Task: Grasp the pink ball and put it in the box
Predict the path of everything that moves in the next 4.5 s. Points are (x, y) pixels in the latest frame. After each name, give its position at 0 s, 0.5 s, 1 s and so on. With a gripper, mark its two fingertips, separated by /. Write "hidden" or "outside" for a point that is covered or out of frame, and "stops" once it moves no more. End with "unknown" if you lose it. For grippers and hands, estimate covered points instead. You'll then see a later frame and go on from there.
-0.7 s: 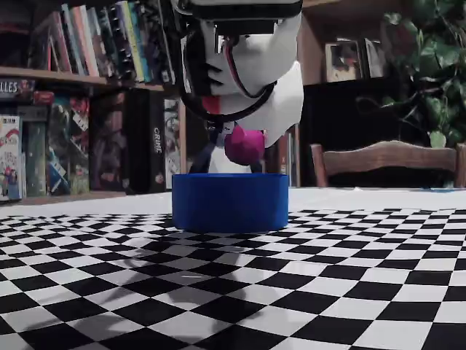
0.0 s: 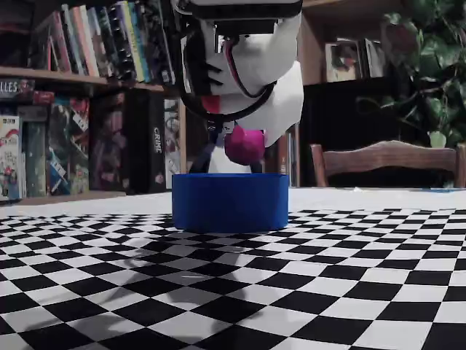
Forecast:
white robot gripper: (264, 147)/(226, 136) (262, 114)/(212, 96) (261, 82)/(197, 57) outside outside (263, 84)/(263, 75) (265, 163)/(265, 150) (266, 210)/(266, 195) stops

